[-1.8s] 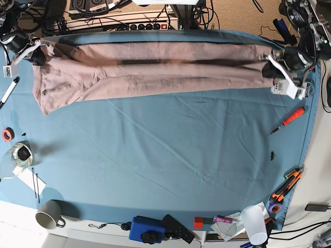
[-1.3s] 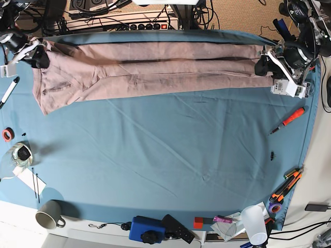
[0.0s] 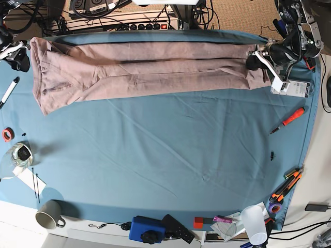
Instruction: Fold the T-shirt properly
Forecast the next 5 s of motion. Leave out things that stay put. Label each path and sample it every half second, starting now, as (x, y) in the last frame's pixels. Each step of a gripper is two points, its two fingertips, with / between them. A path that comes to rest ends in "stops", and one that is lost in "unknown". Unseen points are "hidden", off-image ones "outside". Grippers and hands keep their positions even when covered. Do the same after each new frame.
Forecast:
pink T-shirt: (139, 71) (138, 72) (124, 72) (106, 72) (104, 72) (103, 72) (103, 72) (103, 72) (104, 72) (105, 72) (98, 77)
robot's left gripper: (252, 68)/(246, 67) (249, 82)/(248, 81) (194, 67)/(192, 65) (136, 70)/(134, 68) (126, 74)/(117, 62) (137, 81)/(125, 69) (180, 87)/(165, 77) (180, 82)/(166, 72) stops
robot's right gripper: (31, 65)/(25, 65) (31, 66)/(25, 65) (31, 66)/(25, 65) (31, 66)/(25, 65) (31, 66)/(25, 65) (29, 69)/(23, 68) (13, 78)/(7, 79) (11, 74)/(3, 73) (41, 72)/(36, 69) (52, 76)/(48, 73) (60, 76)/(60, 76)

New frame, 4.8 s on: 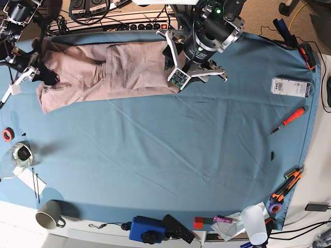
pink T-shirt: (105, 72) (87, 83) (67, 92) (80, 90) (90, 86) (96, 85) (97, 86) (96, 86) stops
robot's left gripper: (180, 82)/(166, 72) (180, 82)/(166, 72) (198, 87)/(182, 79) (243, 88)/(229, 84) (269, 86)/(255, 84) (270, 84)/(256, 82) (270, 84)/(256, 82) (269, 84)/(255, 83) (277, 86)/(263, 85) (279, 87)/(265, 85) (286, 89)/(286, 89)
robot's right gripper: (60, 77)/(56, 74) (44, 97)/(43, 97) (20, 111)/(19, 111) (51, 102)/(49, 103) (79, 94)/(77, 95) (107, 82)/(103, 85) (92, 98)/(86, 103) (90, 74)/(85, 74) (82, 106)/(78, 108) (86, 96)/(85, 96) (47, 91)/(47, 91)

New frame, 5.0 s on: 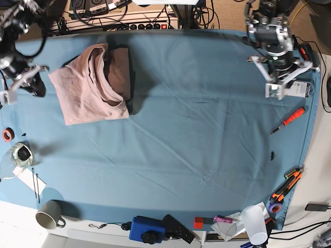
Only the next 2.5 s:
robot's left gripper: (286, 89)/(286, 89) (290, 56)/(290, 56) (283, 11)/(282, 11) outside (255, 4)/(254, 4) (245, 9)/(245, 9)
robot's right gripper: (47, 91)/(47, 91) (55, 51)/(55, 51) (72, 10)/(72, 10) outside (100, 5)/(100, 5) (106, 28)/(106, 28)

